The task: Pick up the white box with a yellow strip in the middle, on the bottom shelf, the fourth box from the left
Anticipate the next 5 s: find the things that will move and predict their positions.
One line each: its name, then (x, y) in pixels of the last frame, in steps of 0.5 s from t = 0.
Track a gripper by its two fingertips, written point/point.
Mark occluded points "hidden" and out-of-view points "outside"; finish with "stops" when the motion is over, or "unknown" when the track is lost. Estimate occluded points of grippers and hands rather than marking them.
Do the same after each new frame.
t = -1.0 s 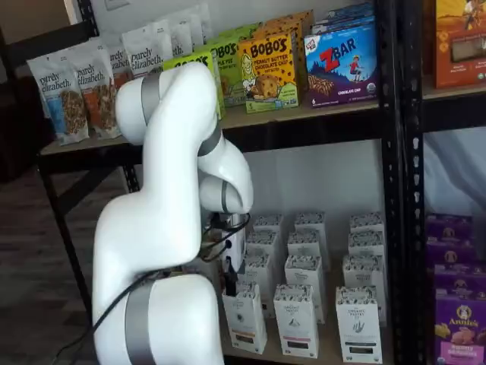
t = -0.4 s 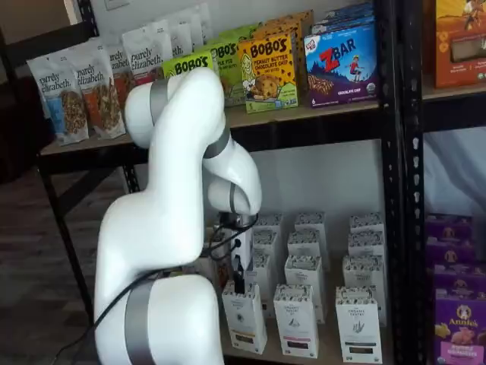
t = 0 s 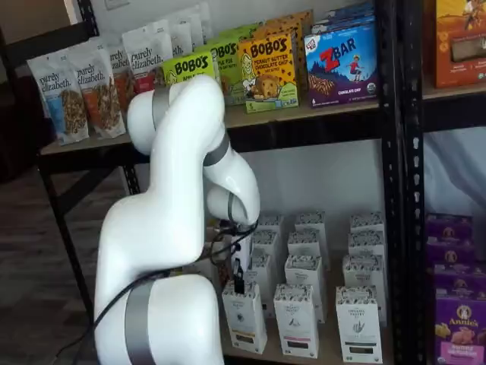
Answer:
gripper: (240, 285)/(247, 263) (241, 286)/(248, 265) (242, 287)/(249, 266) (245, 289)/(252, 269) (247, 293)/(253, 273) (247, 297)/(253, 277) (247, 301)/(253, 281) (248, 301)/(253, 285) (247, 301)/(252, 285) stops

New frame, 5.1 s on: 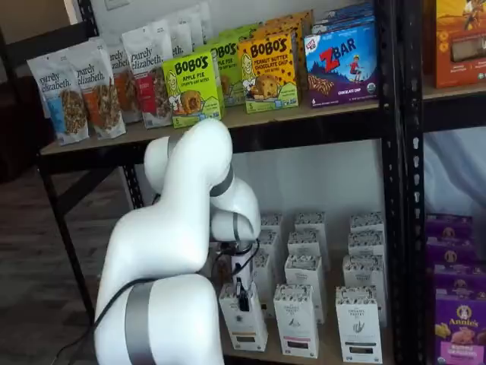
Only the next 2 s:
white box with yellow strip: (243, 317) (240, 320) (237, 323) (232, 327) (226, 331)
gripper: (245, 300)/(249, 287) (242, 300)/(246, 288) (239, 305)/(243, 293) (232, 311)/(237, 299) (225, 313)/(231, 301)

